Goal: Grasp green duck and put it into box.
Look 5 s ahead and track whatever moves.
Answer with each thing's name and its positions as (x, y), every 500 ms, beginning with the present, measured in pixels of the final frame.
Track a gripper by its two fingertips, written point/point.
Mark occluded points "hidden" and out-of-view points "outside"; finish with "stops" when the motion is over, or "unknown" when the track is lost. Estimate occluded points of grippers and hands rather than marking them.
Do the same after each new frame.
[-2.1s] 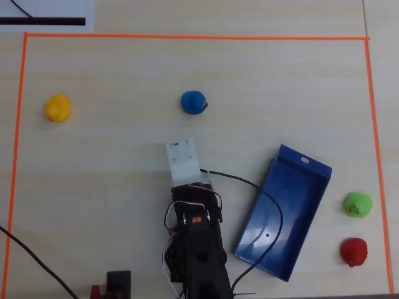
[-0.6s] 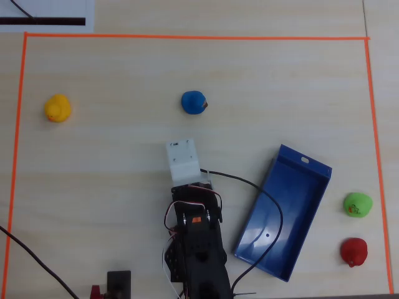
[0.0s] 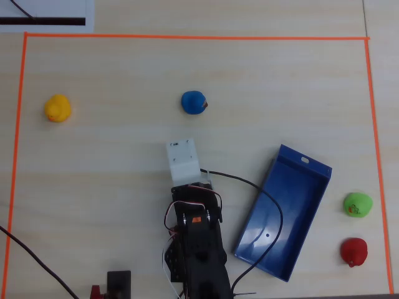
gripper: (191, 186)/(191, 186) (191, 186)/(191, 186) (203, 136)/(201, 135) (350, 92)/(339, 73) outside/(398, 202) (361, 233)/(355, 204) (364, 214)/(356, 187) (359, 217)/(352, 190) (362, 218)/(355, 191) (361, 218)/(357, 204) (371, 207)/(369, 201)

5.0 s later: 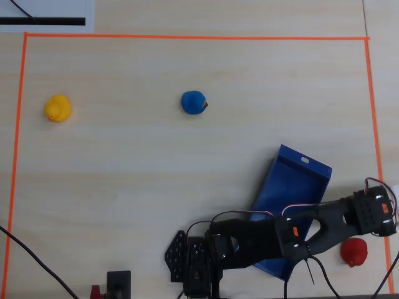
gripper: (371, 207)/(369, 201) (335, 181)/(333, 176) (290, 217)/(287, 212) (299, 212)/(293, 202) (302, 201)/(290, 184) (219, 136)/(219, 136) (193, 183)/(193, 183) stops

